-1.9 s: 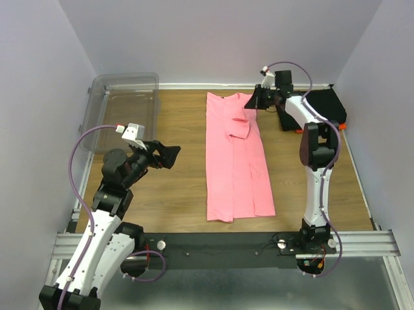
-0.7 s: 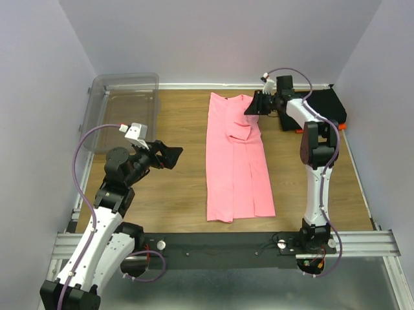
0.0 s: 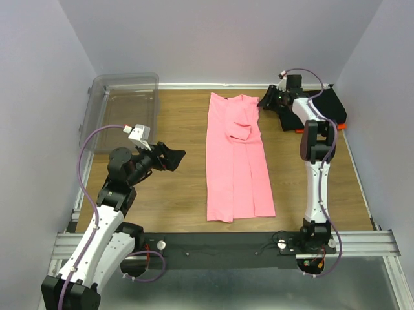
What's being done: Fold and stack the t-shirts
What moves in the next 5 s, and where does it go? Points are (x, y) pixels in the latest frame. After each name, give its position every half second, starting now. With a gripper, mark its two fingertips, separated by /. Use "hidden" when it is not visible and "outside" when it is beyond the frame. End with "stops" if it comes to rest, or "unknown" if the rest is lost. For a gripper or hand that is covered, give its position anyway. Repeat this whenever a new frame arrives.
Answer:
pink t-shirt: (237, 160) (237, 160) (237, 159) (237, 159) (237, 159) (237, 159) (237, 159) (237, 159) (237, 159) (237, 158) (236, 142)
robot's left gripper: (168, 147)/(184, 151) (168, 147)/(185, 151) (169, 147)/(186, 151) (179, 149)/(195, 155) (206, 149)/(215, 170) (231, 216)/(227, 225) (226, 214)/(222, 221) (227, 216)/(227, 216) (224, 216)/(224, 216) (224, 217)/(224, 217) (224, 170)/(224, 170)
robot's right gripper: (257, 106)/(262, 108) (255, 103)/(256, 103) (254, 99)/(256, 100) (254, 94)/(267, 94) (268, 172)/(268, 149) (275, 218)/(268, 197) (271, 214)/(265, 193) (267, 217)/(261, 199) (265, 218)/(260, 207) (261, 210)/(261, 210) (260, 167)/(260, 167)

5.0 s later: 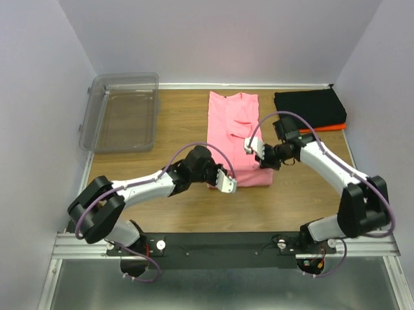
pink t-shirt: (236, 142) (235, 133) (235, 131) (235, 131) (235, 131) (235, 131) (235, 131) (235, 131) (234, 132) (235, 145) (236, 154)
robot's left gripper: (224, 170)/(224, 170) (224, 130)/(224, 130) (220, 128)/(220, 128) (221, 120)/(220, 130) (211, 106)/(211, 125) (226, 161)/(218, 177) (220, 157)/(217, 166) (220, 157)/(216, 168) (217, 160)/(217, 160) (228, 180)/(228, 180) (223, 171)/(223, 171)
robot's right gripper: (260, 167)/(260, 167) (256, 134)/(256, 134) (253, 126)/(253, 126) (254, 127)/(255, 125) (256, 130)/(260, 122) (259, 178)/(259, 167) (260, 172)/(260, 160) (259, 170)/(258, 160) (257, 163)/(257, 163) (266, 178)/(266, 178) (264, 160)/(264, 160)

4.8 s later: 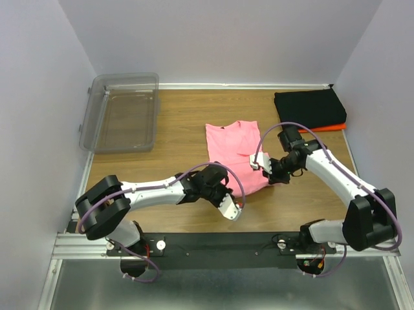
pink t-shirt: (237, 160) (234, 145) (233, 132) (234, 123) (236, 122) (237, 121) (236, 120) (235, 120) (235, 121) (236, 123) (237, 125)
robot's left gripper: (227, 194)/(227, 194) (220, 131)/(220, 131) (215, 121)/(215, 121) (220, 101)/(220, 101) (223, 101)/(223, 101) (224, 99)/(224, 99) (212, 79)/(220, 92) (210, 65)/(224, 74) (221, 120)/(230, 125) (219, 119)/(228, 122) (202, 118)/(212, 120)
robot's right gripper: (270, 183)/(270, 183) (252, 122)/(252, 122) (251, 117)/(251, 117) (255, 107)/(255, 107) (258, 111)/(258, 111) (259, 111)/(259, 111) (265, 105)/(272, 101) (242, 124)/(244, 123) (246, 138)/(247, 138) (251, 145)/(252, 146) (255, 153)/(258, 153)

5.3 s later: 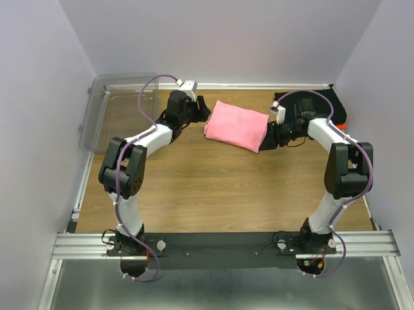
pink t-shirt: (237, 126) (238, 126) (239, 127) (236, 135) (236, 135) (233, 135) (230, 136) (231, 137) (232, 138) (234, 140) (239, 135)
robot's left gripper: (199, 111)/(210, 112) (207, 127)/(216, 127) (214, 134)/(215, 134) (210, 150)/(222, 152) (197, 144)/(211, 146) (181, 140)/(196, 145) (179, 156)/(193, 158) (195, 138)/(210, 134) (201, 137)/(213, 134) (214, 138)/(214, 138) (219, 132)/(219, 132)
robot's right gripper: (259, 149)/(265, 147) (263, 151)/(269, 150) (269, 150)/(275, 149) (267, 140)/(279, 142) (257, 136)/(270, 140) (249, 133)/(258, 138) (249, 139)/(249, 139) (251, 140)/(251, 140) (252, 141)/(252, 141) (252, 141)/(252, 141) (258, 128)/(258, 128)

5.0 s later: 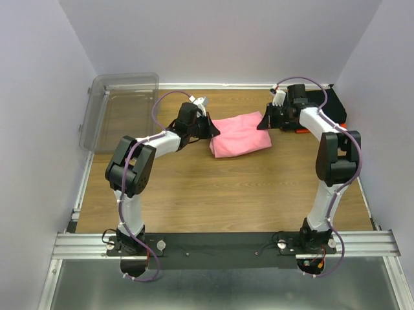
pink t-shirt: (239, 135) (251, 126) (284, 105) (305, 101) (312, 101) (312, 103) (312, 104) (313, 105) (314, 106) stops
robot's left gripper: (219, 132)/(219, 132) (230, 118)/(230, 118) (268, 97)/(268, 97) (281, 96)/(281, 96) (287, 102)/(287, 102) (280, 101)/(280, 101) (268, 103)/(272, 99) (254, 104)/(260, 102) (243, 101)/(250, 103) (183, 103)/(200, 110) (148, 129)/(169, 135)
robot's right gripper: (258, 128)/(258, 128) (266, 119)/(266, 119) (303, 99)/(303, 99) (325, 94)/(325, 94) (334, 90)/(334, 90) (331, 94)/(331, 94) (334, 95)/(334, 95) (337, 95)/(337, 95) (334, 95)/(347, 95) (304, 97)/(324, 92) (262, 103)/(275, 89)

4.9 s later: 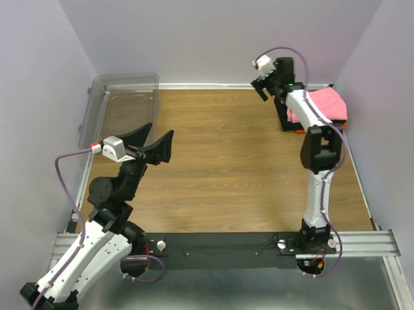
robot's left gripper: (152, 122)/(172, 129) (145, 135)/(167, 141) (145, 136)/(167, 142) stops
robot's right gripper: (263, 93)/(278, 80) (276, 105)/(288, 92) (280, 106)/(290, 93) (283, 104)/(290, 94) (288, 99)/(288, 99) (287, 94)/(287, 94) (288, 90)/(288, 90) (282, 91)/(289, 90) (286, 76)/(291, 75) (295, 104)/(295, 104) (286, 105)/(293, 105)

